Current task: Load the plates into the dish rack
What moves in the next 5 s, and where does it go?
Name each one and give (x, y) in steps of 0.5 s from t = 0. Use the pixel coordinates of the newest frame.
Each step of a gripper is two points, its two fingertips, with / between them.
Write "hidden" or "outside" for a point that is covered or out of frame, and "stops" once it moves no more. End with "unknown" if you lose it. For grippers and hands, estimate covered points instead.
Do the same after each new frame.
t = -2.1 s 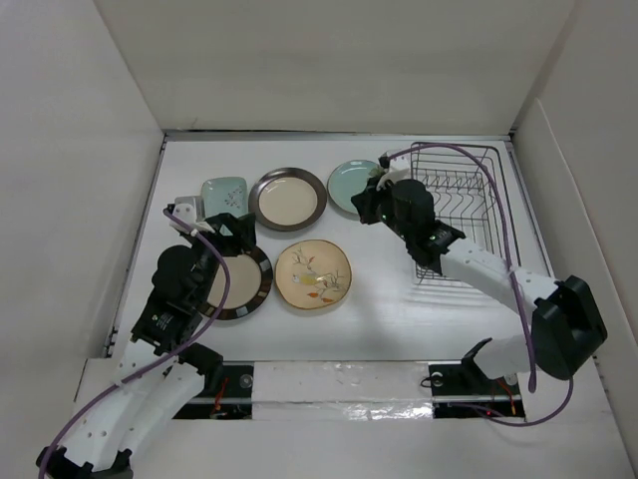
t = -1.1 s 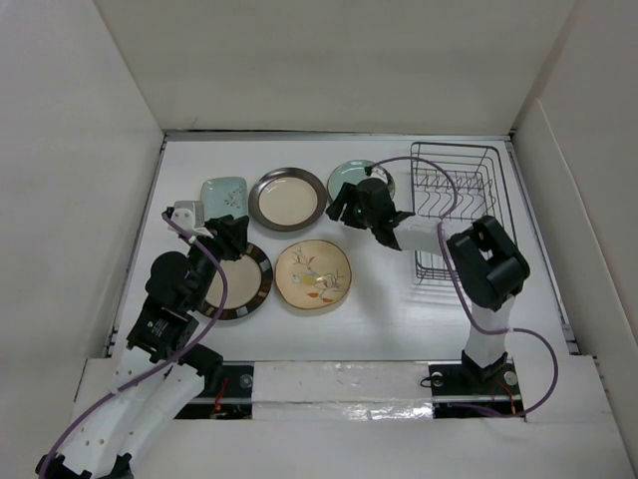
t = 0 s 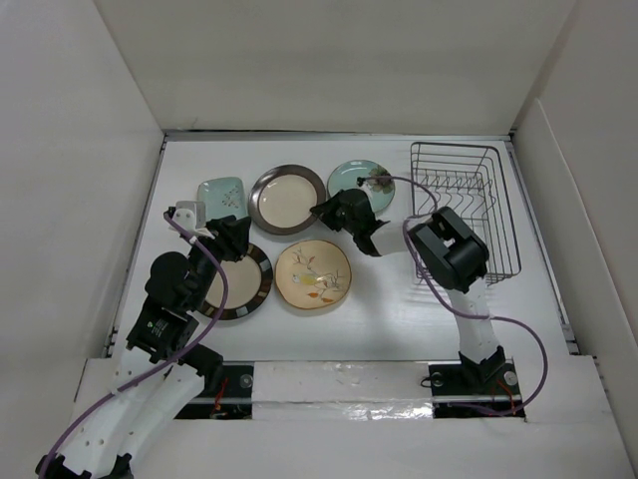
cream plate with grey rim: (287, 200) (311, 170) (427, 150) (518, 169) (519, 162) (513, 162) (499, 168) (505, 169) (520, 166) (516, 177) (504, 181)
robot's left gripper: (235, 215)/(249, 216) (236, 216)/(249, 218) (235, 220)/(247, 224) (229, 231)/(242, 238) stops
robot's right gripper: (313, 208)/(313, 208) (352, 169)/(352, 169) (527, 158)/(527, 158) (538, 177)/(538, 177) (545, 161)/(546, 161) (540, 159)/(540, 159) (522, 167)/(522, 167) (531, 167)/(532, 167) (549, 164)/(549, 164) (537, 180)/(537, 180) (524, 178)/(524, 178)

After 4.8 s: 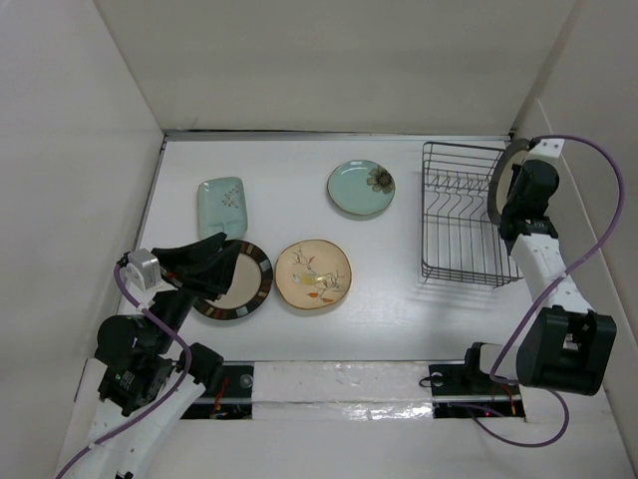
cream plate with grey rim: (510, 182) (497, 180) stops
rectangular pale green plate: (222, 209) (222, 209) (222, 209) (222, 209) (222, 209) (222, 209) (222, 208) (223, 203) (233, 189) (369, 139) (457, 151)
robot's left gripper: (225, 233)/(239, 241) (227, 232)/(240, 240) (232, 228)/(246, 236) (239, 222)/(241, 223) (228, 220)/(243, 222) (230, 219)/(245, 221) (228, 219)/(242, 221) (226, 219)/(240, 221) (224, 218)/(239, 220) (222, 220)/(236, 223) (218, 224)/(232, 227)
robot's right gripper: (531, 180)/(531, 180) (512, 177)/(520, 178) (508, 156)/(528, 166) (374, 166)/(380, 168) (264, 193)/(276, 195) (241, 208)/(253, 210) (235, 215)/(244, 218) (238, 220)/(239, 220) (249, 199)/(250, 199) (374, 148)/(375, 148) (492, 157)/(494, 157)

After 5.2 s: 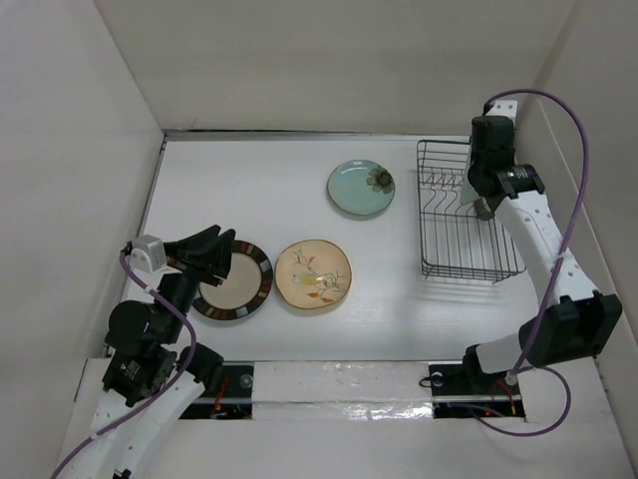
rectangular pale green plate: (480, 160) (483, 162) (481, 168) (471, 181) (478, 187) stops
robot's left gripper: (219, 225)/(232, 228) (219, 226)/(233, 229) (220, 226)/(234, 230) (222, 226)/(235, 230) (225, 225)/(239, 229) (228, 224)/(242, 227) (230, 223)/(243, 226) (237, 223)/(241, 223) (235, 220)/(247, 221) stops
robot's right gripper: (493, 165)/(495, 165) (502, 170)/(503, 169) (500, 175)/(502, 175) (484, 195)/(486, 195) (487, 194)/(489, 195) (480, 183)/(491, 184) (474, 167)/(481, 168) (318, 232)/(333, 227) (331, 255)/(350, 250) (334, 261)/(338, 259) (343, 258)/(345, 258)

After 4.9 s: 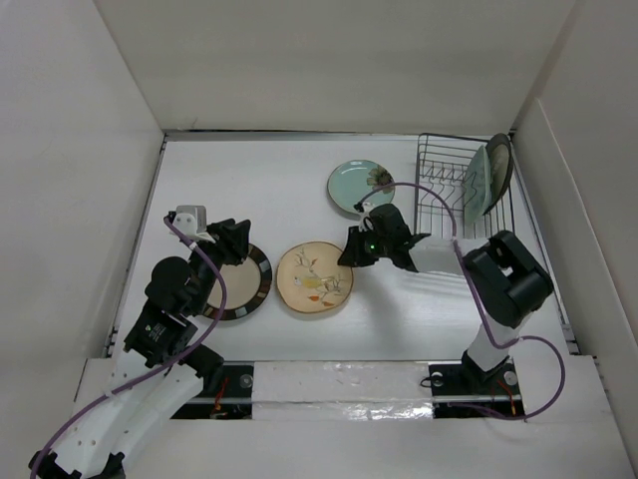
tan plate with bird pattern: (315, 277) (341, 234) (454, 149) (479, 143) (474, 149) (471, 161) (472, 162) (467, 170) (469, 175) stops
robot's right gripper: (340, 261)/(343, 260) (370, 211)/(370, 211) (483, 139)/(484, 139) (502, 127)/(502, 127) (494, 127)/(494, 127) (484, 138)/(484, 138) (490, 138)/(490, 138) (482, 150)/(482, 150) (486, 162)/(487, 162) (474, 145)/(490, 149) (287, 220)/(301, 215)

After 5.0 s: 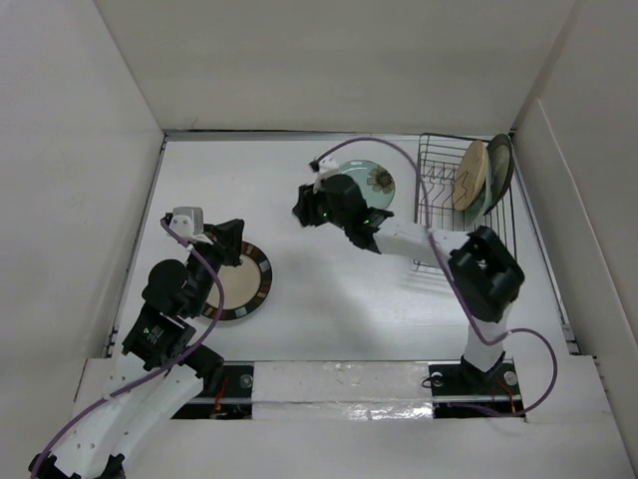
plate with dark striped rim: (231, 280) (231, 280) (227, 286) (273, 234) (401, 159) (466, 136) (460, 151) (460, 165) (462, 171) stops
robot's left gripper: (238, 219)/(242, 219) (237, 218)/(247, 219) (236, 218)/(247, 219) (235, 219)/(246, 219) (236, 219)/(248, 220) (242, 219)/(253, 221) (242, 219)/(254, 221) (243, 220)/(255, 221) (251, 221)/(258, 221) (266, 216)/(268, 216) (304, 207)/(314, 204)
robot's right gripper: (295, 209)/(307, 205) (264, 263)/(276, 260) (254, 270)/(255, 270) (283, 246)/(283, 246) (471, 120)/(471, 120) (481, 131)/(481, 131) (478, 145)/(478, 145) (473, 161)/(473, 161) (459, 164)/(479, 169) (429, 159)/(430, 160) (408, 180)/(408, 180)

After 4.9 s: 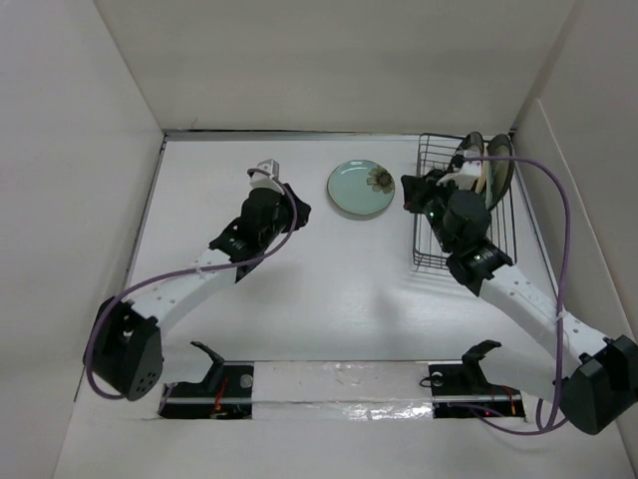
round teal plate with flower: (361, 188) (361, 188) (363, 187) (358, 193) (329, 208) (324, 218) (330, 226) (331, 234) (326, 240) (325, 232) (396, 162)
robot's left gripper: (301, 207)/(308, 205) (317, 201)/(332, 194) (331, 196)/(343, 189) (335, 195)/(337, 194) (291, 206)/(294, 204) (283, 204)/(285, 203) (295, 215)/(298, 215) (294, 214)/(297, 214) (295, 213)/(298, 213) (288, 204)/(292, 205) (238, 186)/(268, 188)
robot's right gripper: (405, 175)/(405, 175) (412, 205)/(413, 205) (403, 214)/(404, 214) (401, 214)/(401, 214) (377, 225)/(393, 225) (360, 226)/(381, 223) (354, 223)/(371, 215) (356, 220)/(373, 213) (346, 230)/(361, 223) (344, 239)/(344, 238) (407, 162)/(409, 163)

